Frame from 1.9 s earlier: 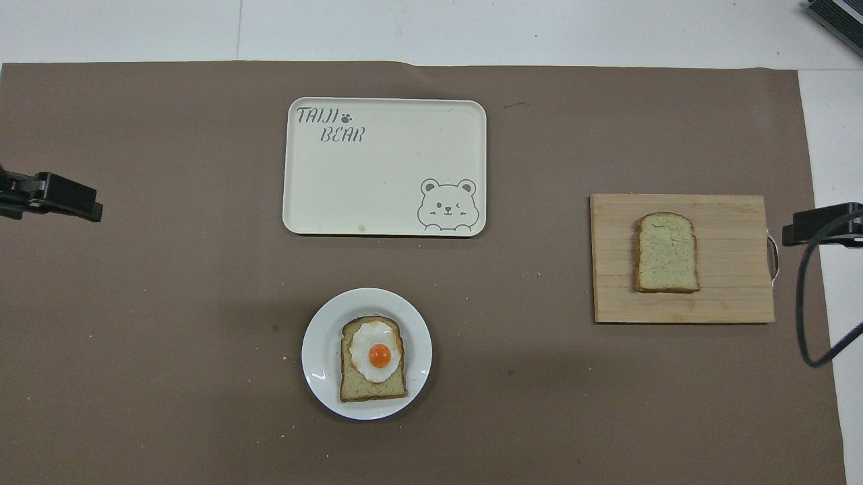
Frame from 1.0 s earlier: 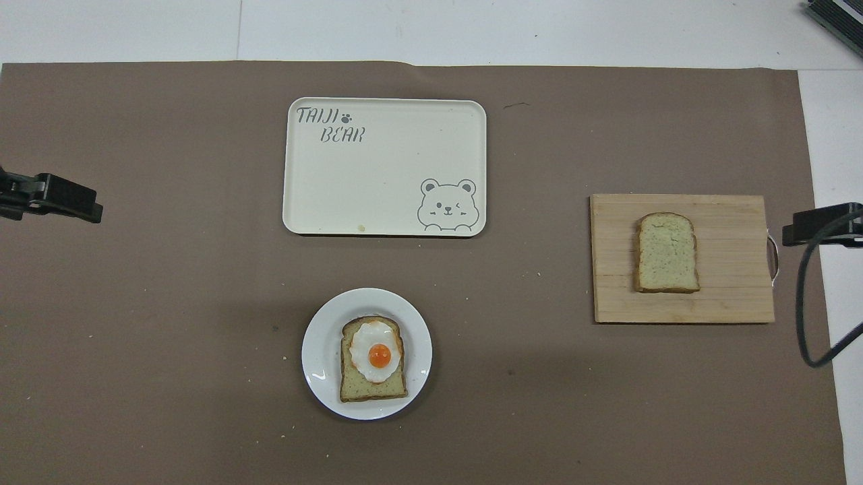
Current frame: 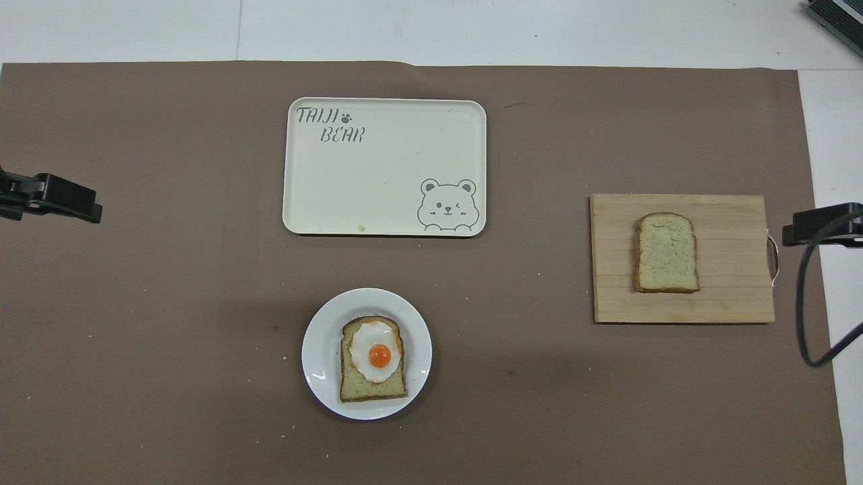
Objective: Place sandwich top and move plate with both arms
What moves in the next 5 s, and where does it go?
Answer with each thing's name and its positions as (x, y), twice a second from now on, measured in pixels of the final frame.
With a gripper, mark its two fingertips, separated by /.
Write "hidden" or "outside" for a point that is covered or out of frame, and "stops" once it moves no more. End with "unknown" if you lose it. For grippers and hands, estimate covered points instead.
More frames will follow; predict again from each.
robot's right gripper: outside/(789, 235) outside/(792, 235) outside/(793, 235) outside/(815, 218) outside/(801, 234) outside/(788, 229) (841, 225)/(769, 223) (803, 232)/(742, 232) (754, 234)/(702, 233) (729, 244)/(683, 245) (714, 243)/(672, 244)

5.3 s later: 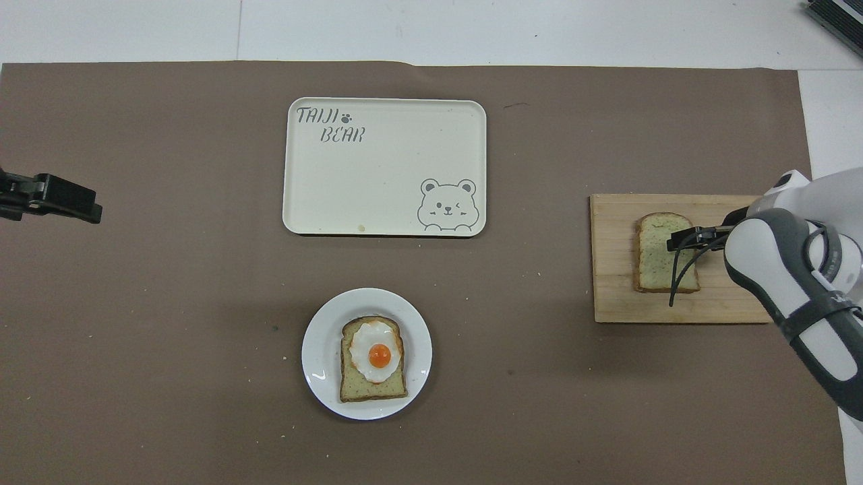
plain bread slice: (666, 253) (666, 253) (666, 253) (668, 251) (675, 241) (670, 239) (605, 242) (532, 262) (462, 282) (398, 306) (366, 340)
robot's right gripper: (710, 245)/(669, 245) (691, 247)/(679, 247) (688, 246)/(686, 246) (690, 244)/(687, 244) (704, 231)/(702, 231) (704, 226)/(702, 226) (632, 227)/(630, 227) (548, 247)/(546, 247) (490, 266)/(487, 266) (423, 289)/(421, 289) (385, 328)/(382, 329)

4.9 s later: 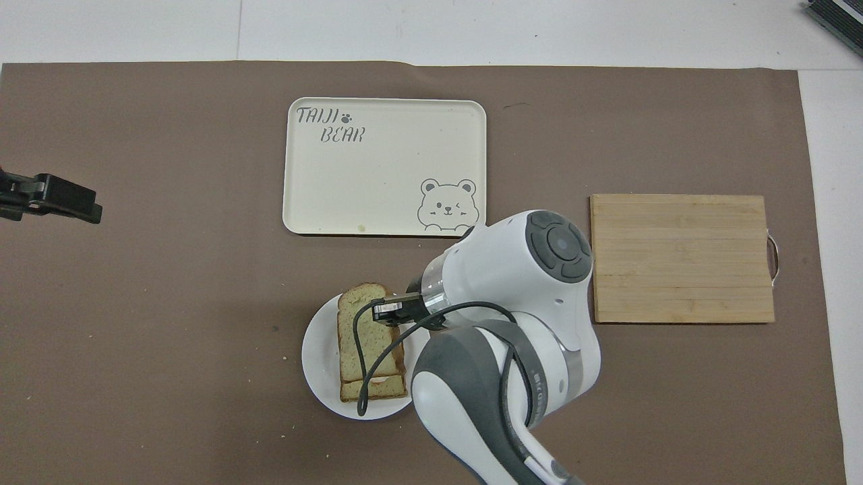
plain bread slice: (369, 333) (358, 353) (355, 361) (362, 358) (376, 347) stops
robot's left gripper: (93, 214)/(19, 213) (93, 214)/(19, 213) (93, 214)/(19, 213) (93, 214)/(19, 213) (93, 214)/(19, 213) (93, 214)/(19, 213) (93, 214)/(19, 213) (106, 234)/(39, 235) (183, 272)/(134, 277) (247, 314)/(213, 310) (308, 348)/(276, 342)
robot's right gripper: (393, 319)/(390, 319) (380, 343)/(377, 343) (378, 350)/(375, 350) (392, 343)/(389, 343) (409, 332)/(394, 333) (449, 309)/(400, 313) (509, 265)/(460, 266) (578, 262)/(524, 261) (642, 275)/(585, 270) (718, 278)/(661, 273) (788, 255)/(725, 247)

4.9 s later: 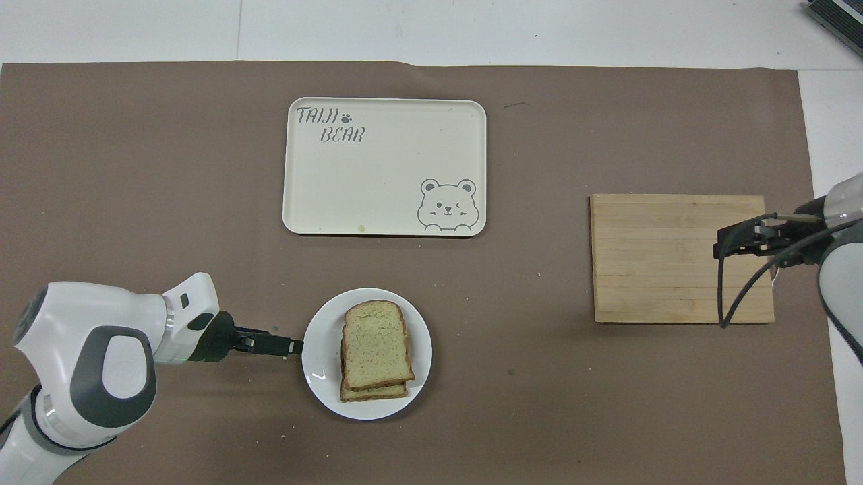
plain bread slice: (376, 346) (376, 346) (377, 347) (376, 346) (362, 326) (351, 272) (360, 212) (381, 172) (391, 161) stops
round white plate: (367, 354) (367, 354) (367, 355) (365, 353) (351, 334) (341, 281) (348, 221) (369, 183) (382, 171) stops
bread slice with fried egg: (372, 360) (372, 360) (373, 360) (370, 359) (356, 340) (346, 287) (354, 227) (375, 188) (388, 176) stops
robot's left gripper: (300, 345)/(268, 339) (328, 363)/(301, 359) (331, 365)/(310, 361) (326, 360)/(323, 360) (306, 342)/(304, 342) (297, 289)/(295, 290) (294, 227)/(292, 228) (323, 193)/(321, 195) (340, 180)/(333, 187) (296, 153)/(267, 174) (218, 167)/(171, 183)
robot's right gripper: (779, 259)/(718, 251) (839, 234)/(768, 224) outside/(808, 213) outside/(811, 239) outside/(814, 243) outside/(812, 241) outside/(808, 241) outside/(803, 244) outside/(801, 246) outside/(791, 247) outside/(787, 248)

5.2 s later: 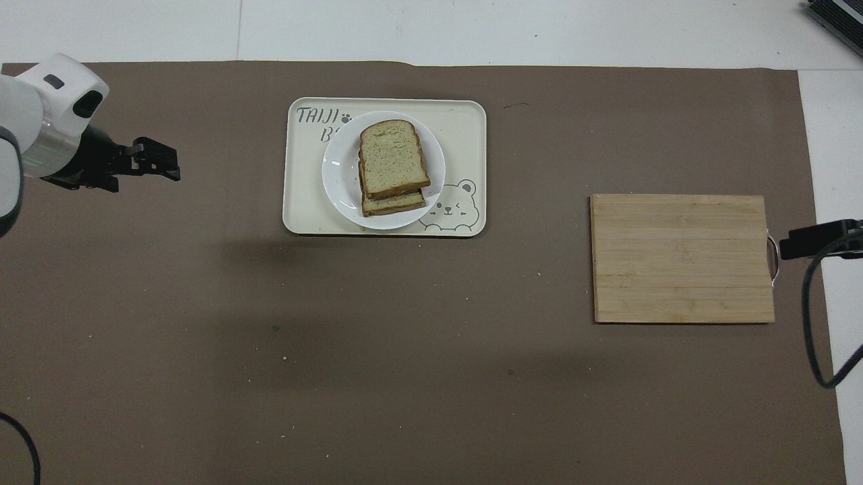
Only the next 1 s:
robot's left gripper: (174, 174)/(117, 185) (130, 204)/(59, 210) (91, 220)/(12, 224)

